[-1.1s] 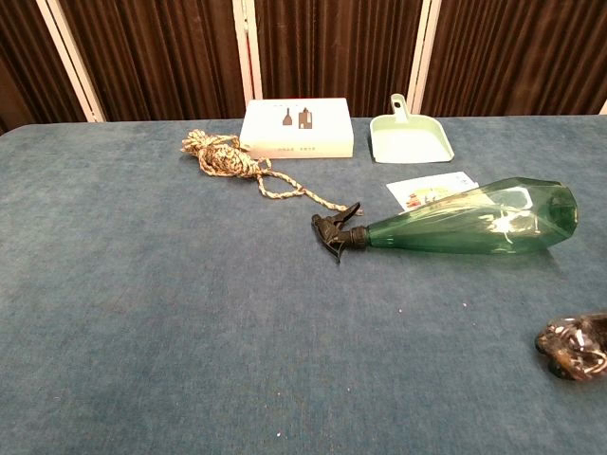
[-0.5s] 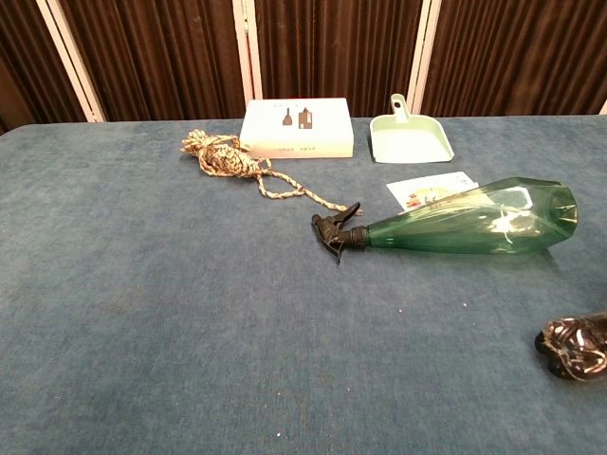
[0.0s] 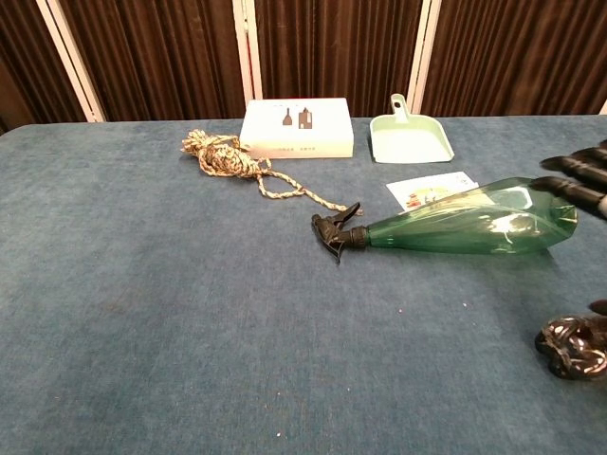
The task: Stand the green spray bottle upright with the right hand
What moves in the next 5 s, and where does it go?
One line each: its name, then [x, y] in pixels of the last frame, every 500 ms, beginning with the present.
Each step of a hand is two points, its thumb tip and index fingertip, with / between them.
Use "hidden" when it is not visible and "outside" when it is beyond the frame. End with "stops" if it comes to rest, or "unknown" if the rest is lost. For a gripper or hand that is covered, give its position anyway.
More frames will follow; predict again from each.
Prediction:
green spray bottle: [467, 224] [467, 224] [467, 224] [468, 223] [467, 213] [441, 152] [430, 72] [464, 72] [477, 121] [476, 159] [478, 163]
right robot hand: [589, 306]/[530, 184] [486, 292]/[424, 191] [443, 271]/[388, 190] [438, 263]/[395, 199] [424, 242]/[391, 184] [403, 177]/[377, 98] [429, 67]/[430, 5] [486, 34]/[522, 13] [480, 111]/[530, 49] [475, 150]/[521, 89] [479, 163]/[524, 91]

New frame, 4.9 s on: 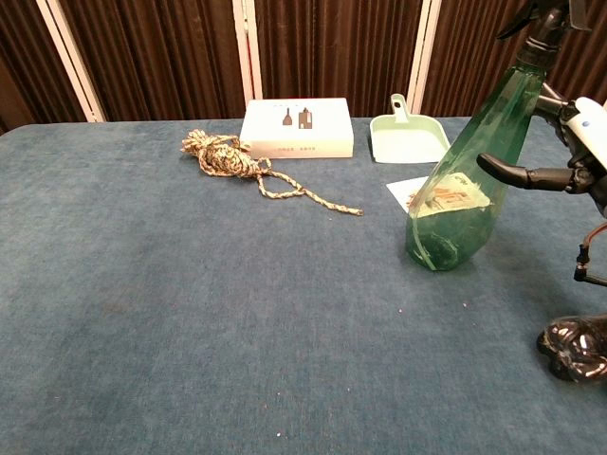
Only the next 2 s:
green spray bottle: [481, 164] [467, 159] [449, 162] [455, 160] [458, 158]
dark cola bottle: [579, 349] [581, 354] [587, 367] [590, 372] [590, 373]
right robot hand: [479, 159]/[526, 95] [477, 177]/[516, 74] [516, 170]/[543, 44] outside outside

